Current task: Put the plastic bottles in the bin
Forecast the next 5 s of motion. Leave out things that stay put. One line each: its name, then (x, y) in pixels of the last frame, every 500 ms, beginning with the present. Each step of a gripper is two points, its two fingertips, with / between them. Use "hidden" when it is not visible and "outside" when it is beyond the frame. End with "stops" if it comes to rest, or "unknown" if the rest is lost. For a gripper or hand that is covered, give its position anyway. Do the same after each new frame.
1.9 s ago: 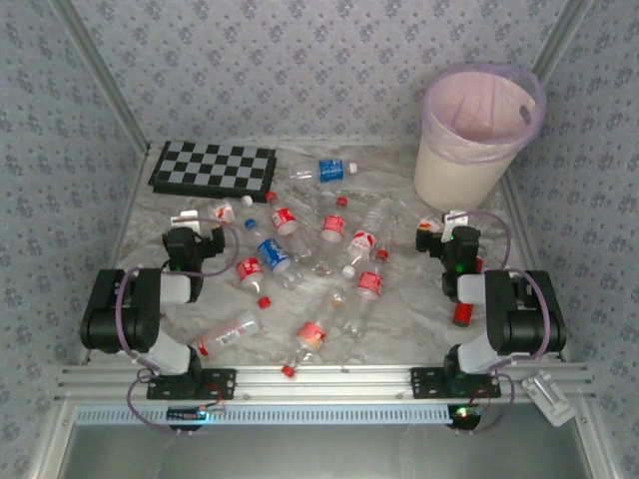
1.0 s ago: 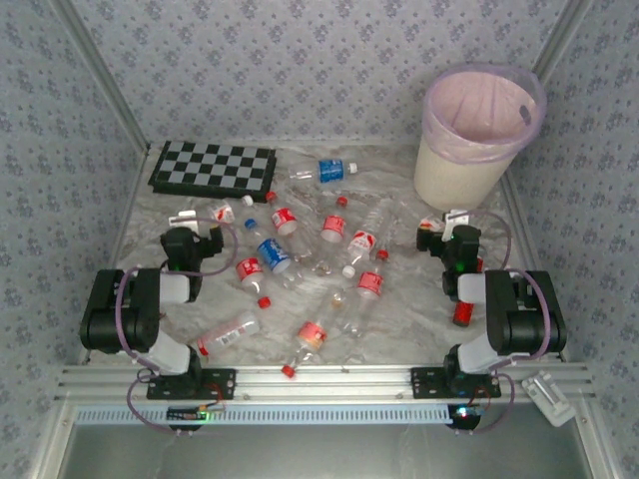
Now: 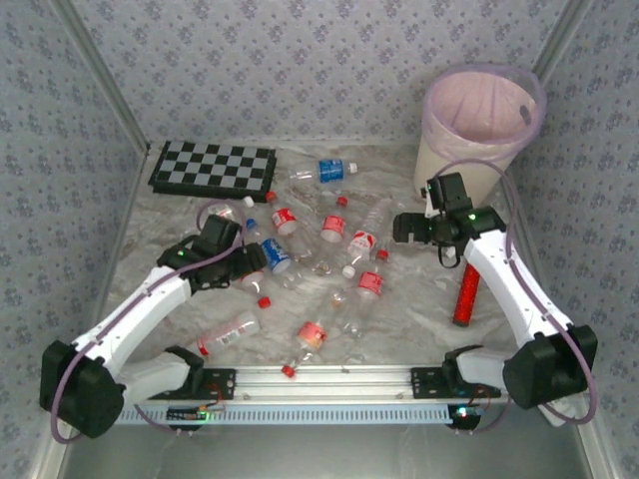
clear bottle with red label and red cap: (249, 263) (249, 263) (248, 263) (287, 216) (332, 210) (337, 204) (440, 125) (499, 83) (492, 95) (489, 107) (489, 119)
robot's left gripper: (228, 273)/(258, 260) (241, 290)/(266, 277) (242, 287)/(260, 279) (282, 243)/(296, 239) (322, 234)/(332, 234) (322, 228)/(339, 229) (287, 232)/(319, 237) (256, 257)/(290, 263) (251, 249)/(285, 250) (209, 255)/(238, 236) (193, 265)/(212, 234)
robot's right gripper: (401, 231)/(439, 233) (395, 229)/(432, 231) (385, 220)/(418, 222) (338, 206)/(358, 207) (325, 205)/(344, 207) (334, 197)/(346, 198) (418, 118)/(435, 120) (513, 70)/(532, 76) (499, 74)/(516, 76) (474, 120)/(493, 122) (467, 108)/(505, 113)

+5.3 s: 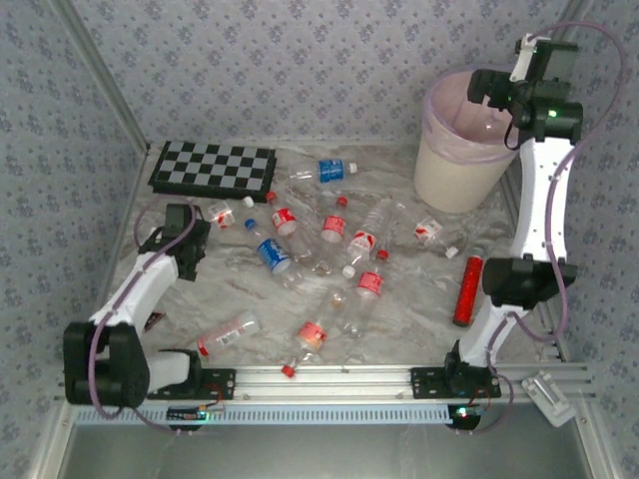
clear bottle with red-white label and white cap: (214, 217) (216, 221) (218, 226) (236, 203) (288, 209) (315, 215) (318, 212) (395, 151) (471, 90) hidden hidden
robot's left gripper: (189, 267)/(198, 232) (195, 241)/(197, 210) (203, 243)/(201, 221) (192, 224)/(194, 207) (287, 196)/(297, 187) (305, 194)/(313, 185) (309, 194)/(319, 181) (287, 197)/(307, 177) (266, 231)/(291, 214) (254, 240)/(278, 225) (244, 256)/(268, 243)
robot's right gripper: (480, 82)/(523, 89) (448, 131)/(488, 137) (460, 132)/(499, 140) (417, 149)/(448, 151) (335, 197)/(353, 194) (315, 211)/(335, 209) (314, 210)/(326, 211) (351, 181)/(364, 181) (470, 88)/(487, 93) (483, 94)/(500, 96) (468, 125)/(493, 128)

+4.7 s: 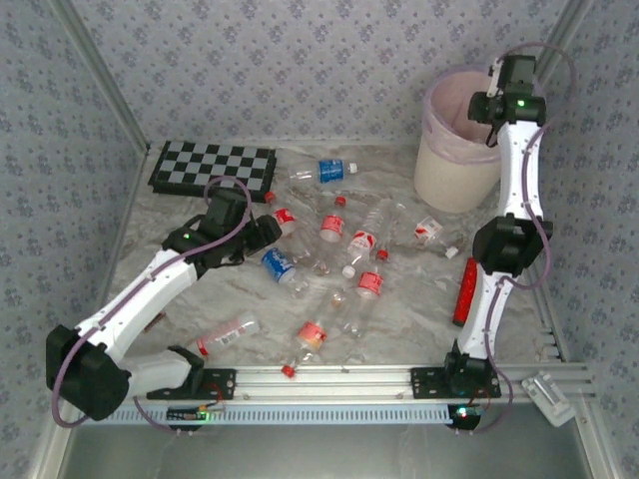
slim whitish bottle with red cap: (228, 333) (228, 333) (228, 333) (228, 333) (228, 333) (228, 331) (233, 324) (239, 305) (257, 262) (288, 225) (303, 215)
robot's left gripper: (251, 246)/(275, 232) (241, 259)/(265, 245) (239, 273)/(275, 270) (233, 300)/(272, 310) (218, 329)/(256, 336) (217, 325)/(252, 333) (237, 300)/(258, 305) (242, 283)/(260, 287) (235, 240)/(251, 233) (275, 209)/(283, 200) (286, 199)/(291, 190)
robot's right gripper: (478, 108)/(494, 110) (463, 124)/(499, 129) (477, 99)/(517, 104) (465, 97)/(511, 99) (457, 104)/(505, 105) (458, 105)/(506, 106) (459, 112)/(508, 113) (443, 126)/(487, 127) (366, 189)/(386, 182) (315, 217)/(328, 210) (295, 213)/(309, 206)

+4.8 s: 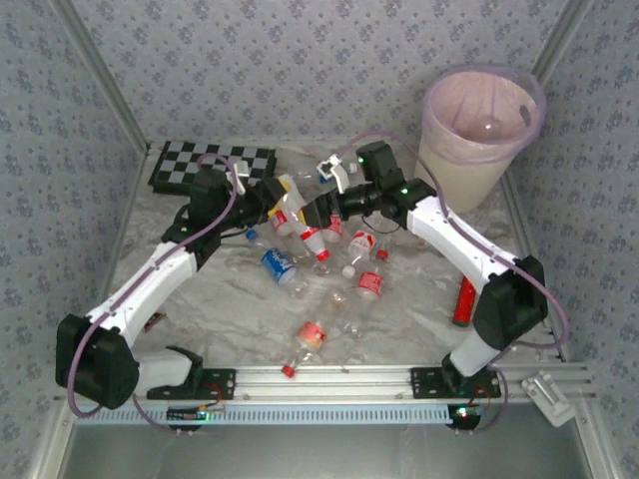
slim whitish bottle with red cap: (302, 216) (306, 213) (317, 205) (410, 131) (490, 86) (485, 106) (481, 130) hidden hidden hidden hidden
Pepsi bottle with blue cap: (279, 265) (279, 265) (279, 265) (279, 265) (279, 265) (279, 265) (279, 265) (279, 265) (279, 265) (281, 263) (273, 239)
robot's left gripper: (282, 199)/(288, 189) (288, 199)/(293, 190) (274, 204)/(287, 180) (257, 233)/(276, 216) (260, 248)/(282, 236) (261, 257)/(286, 248) (262, 264)/(293, 254) (266, 278)/(300, 267) (274, 294)/(306, 277) (281, 298)/(305, 283) (275, 284)/(296, 274)
robot's right gripper: (299, 217)/(313, 209) (296, 211)/(306, 206) (304, 200)/(311, 197) (420, 110)/(430, 110) (490, 74)/(502, 74) (481, 104)/(491, 104) (471, 129)/(490, 131) (473, 110)/(511, 115) (469, 88)/(515, 92) (428, 150)/(461, 153) (412, 177)/(439, 179)

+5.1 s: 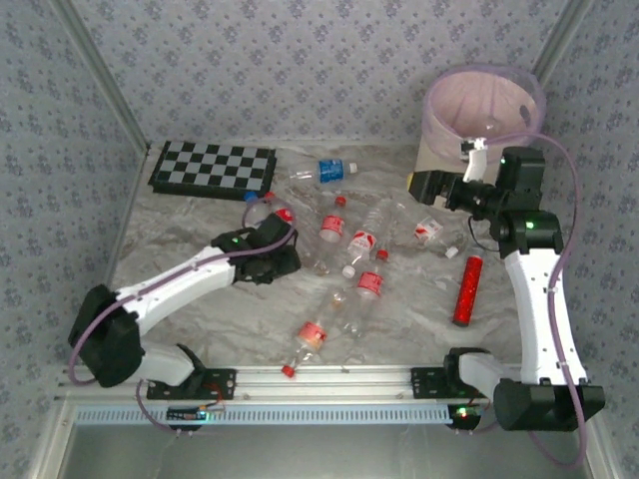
Pepsi bottle with blue cap: (271, 233) (301, 216) (327, 206) (331, 198) (333, 194) (409, 132) (459, 102) (488, 93) (480, 123) (469, 130) (466, 131)
robot's left gripper: (270, 272)/(291, 264) (305, 238)/(322, 234) (324, 244)/(339, 243) (328, 235)/(343, 234) (329, 234)/(344, 233) (319, 238)/(344, 236) (314, 243)/(339, 237) (300, 257)/(326, 249) (293, 260)/(320, 251) (290, 261)/(319, 252) (281, 250)/(311, 238)
robot's right gripper: (409, 179)/(435, 181) (360, 196)/(379, 198) (331, 190)/(356, 193) (326, 193)/(344, 195) (332, 191)/(341, 193) (403, 134)/(412, 136) (501, 67)/(512, 68) (484, 94)/(493, 94) (475, 136)/(483, 135) (463, 137)/(489, 138) (468, 120)/(507, 120)

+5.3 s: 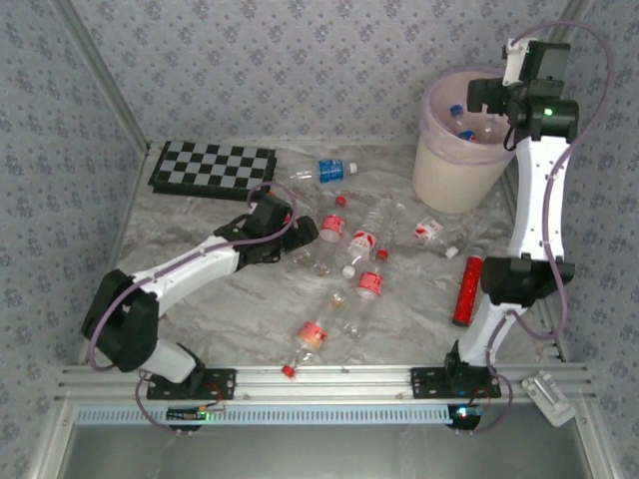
clear bottle with red label and red cap: (290, 230) (290, 230) (291, 230) (296, 214) (302, 199) (315, 191) (326, 186) (388, 135) (446, 98) (476, 92) (473, 112)
robot's left gripper: (281, 247)/(310, 232) (285, 258)/(315, 242) (291, 259)/(313, 247) (291, 259)/(308, 251) (293, 231)/(310, 227) (316, 232)/(328, 231) (320, 230)/(332, 229) (310, 234)/(335, 232) (302, 239)/(329, 236) (296, 241)/(325, 238) (285, 243)/(314, 239)
robot's right gripper: (479, 91)/(525, 89) (454, 117)/(497, 120) (428, 164)/(453, 168) (419, 178)/(440, 182) (368, 181)/(387, 185) (320, 187)/(343, 192) (325, 186)/(335, 189) (365, 140)/(376, 142) (470, 84)/(486, 87) (472, 94)/(486, 95) (469, 115)/(481, 117)

